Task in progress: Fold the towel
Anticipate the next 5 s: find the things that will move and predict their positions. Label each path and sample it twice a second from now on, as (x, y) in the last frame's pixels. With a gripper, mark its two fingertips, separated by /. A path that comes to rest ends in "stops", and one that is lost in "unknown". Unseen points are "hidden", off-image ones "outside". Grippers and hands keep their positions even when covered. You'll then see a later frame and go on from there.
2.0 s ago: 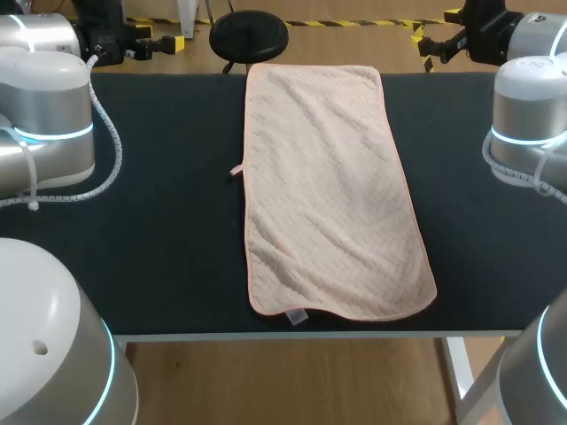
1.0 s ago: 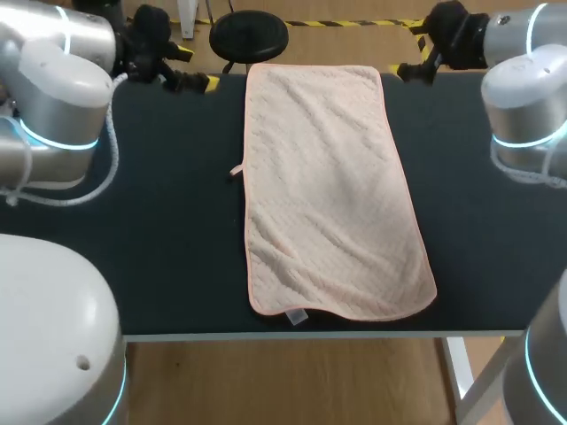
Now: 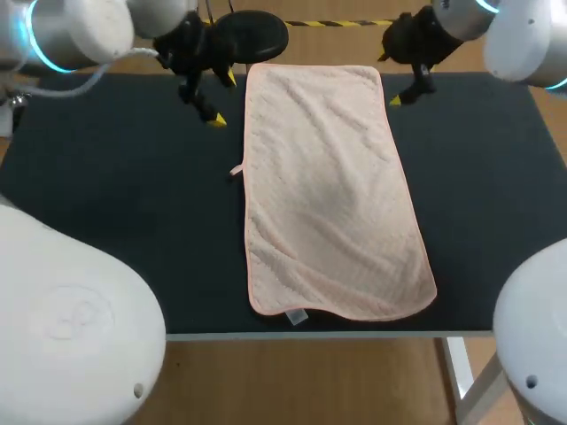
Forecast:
pink towel: (326, 189) (326, 189) (326, 189) (326, 189) (326, 189) (326, 189) (326, 189) (326, 187) (324, 178) (317, 146) (309, 80)
robot's left gripper: (233, 88)/(224, 122) (248, 113)/(239, 146) (263, 132)/(256, 162) (265, 141)/(264, 171) (258, 147)/(257, 176) (260, 150)/(259, 178) (261, 156)/(260, 174) (262, 164)/(262, 165) (260, 129)/(260, 130) (240, 59)/(240, 60) outside
robot's right gripper: (390, 103)/(379, 66) (396, 135)/(386, 103) (393, 156)/(384, 125) (394, 165)/(386, 135) (394, 171)/(386, 143) (394, 177)/(387, 150) (393, 174)/(388, 153) (394, 164)/(394, 162) (396, 134)/(396, 134) (403, 75)/(403, 75) outside

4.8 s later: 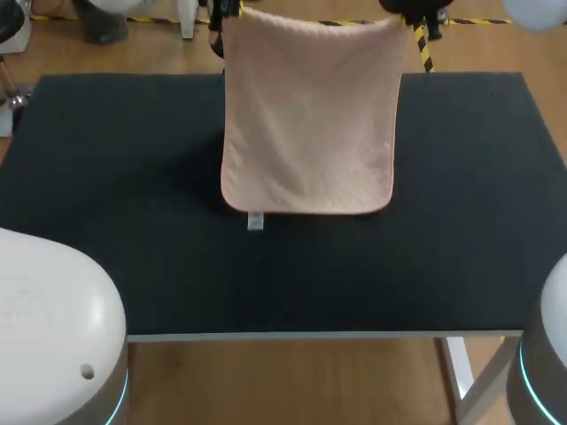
pink towel: (311, 113) (307, 30) (306, 51) (305, 97) (303, 133) (301, 158) (300, 183) stops
robot's left gripper: (240, 12)/(240, 12) outside outside (226, 40)/(226, 41) (222, 104)/(222, 104) (228, 144)/(228, 144) (226, 149)/(226, 149) (225, 125)/(223, 142) (238, 94)/(219, 126) (212, 109)/(203, 142) (206, 110)/(204, 146)
robot's right gripper: (402, 25)/(402, 24) outside outside (405, 42)/(405, 41) (402, 90)/(402, 90) (391, 129)/(390, 129) (381, 144)/(381, 143) (379, 136)/(370, 117) (393, 122)/(371, 90) (398, 120)/(381, 86) (402, 121)/(381, 88)

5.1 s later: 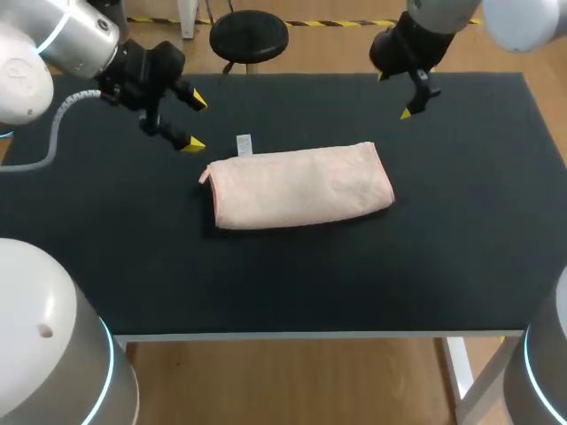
robot's right gripper: (404, 117)/(384, 84) (427, 115)/(424, 80) (416, 126)/(428, 97) (412, 125)/(429, 108) (407, 139)/(422, 135) (391, 161)/(409, 163) (381, 167)/(399, 175) (371, 173)/(388, 182) (358, 171)/(375, 181) (356, 174)/(372, 183) (357, 176)/(360, 178)

